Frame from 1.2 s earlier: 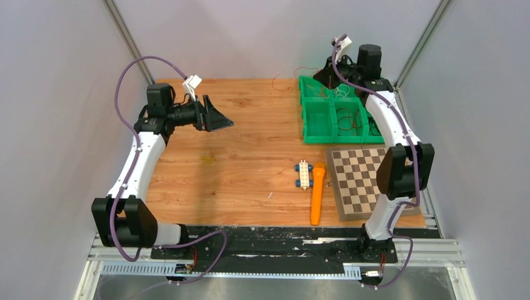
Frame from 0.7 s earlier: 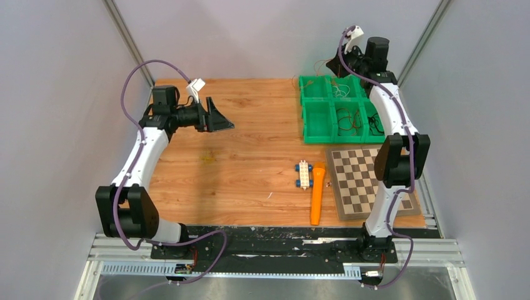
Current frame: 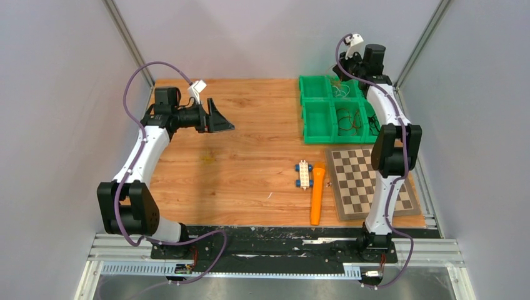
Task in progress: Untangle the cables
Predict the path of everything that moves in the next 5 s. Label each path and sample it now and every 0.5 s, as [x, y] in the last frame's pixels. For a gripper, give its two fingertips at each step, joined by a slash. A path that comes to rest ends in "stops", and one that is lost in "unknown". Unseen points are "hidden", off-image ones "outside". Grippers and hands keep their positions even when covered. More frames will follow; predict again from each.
thin orange cable: [335, 82] [330, 78] [326, 67] [322, 73] [317, 80] [313, 85] stops
robot's left gripper: [225, 127]/[234, 127] [225, 128]/[234, 127] [225, 128]/[234, 127] [225, 127]/[235, 127] [225, 129]/[235, 128] [225, 131]/[235, 129] [224, 132]/[235, 130] [209, 135]/[222, 132] [207, 138]/[220, 135] stops
robot's right gripper: [333, 69]/[334, 69] [326, 66]/[327, 66] [325, 56]/[326, 55] [320, 54]/[320, 54] [314, 59]/[315, 59] [312, 78]/[312, 78] [309, 82]/[318, 79] [310, 75]/[324, 67] [312, 91]/[323, 85] [317, 87]/[317, 86] [310, 89]/[310, 89]

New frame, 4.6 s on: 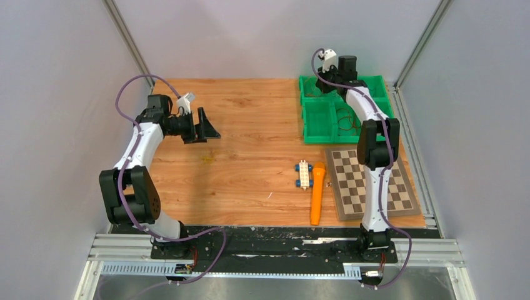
thin yellow cable: [209, 157] [209, 157] [209, 157] [209, 157] [212, 154] [227, 143] [241, 132] [246, 130] [269, 125] [292, 121] [315, 123]
robot's left gripper: [207, 140]/[220, 136] [208, 141]/[220, 137] [206, 142]/[219, 138] [194, 150]/[209, 147] [211, 157]/[214, 156] [225, 135]/[225, 135] [242, 132]/[242, 132] [233, 128]/[233, 128] [231, 130]/[231, 130] [226, 134]/[234, 132] [222, 136]/[233, 134]
robot's right gripper: [316, 86]/[316, 85] [310, 90]/[310, 90] [311, 92]/[319, 88] [308, 83]/[325, 72] [297, 110]/[309, 101] [272, 134]/[280, 123] [239, 139]/[243, 129] [265, 121]/[265, 120] [295, 95]/[295, 95] [307, 91]/[307, 91] [312, 113]/[317, 109]

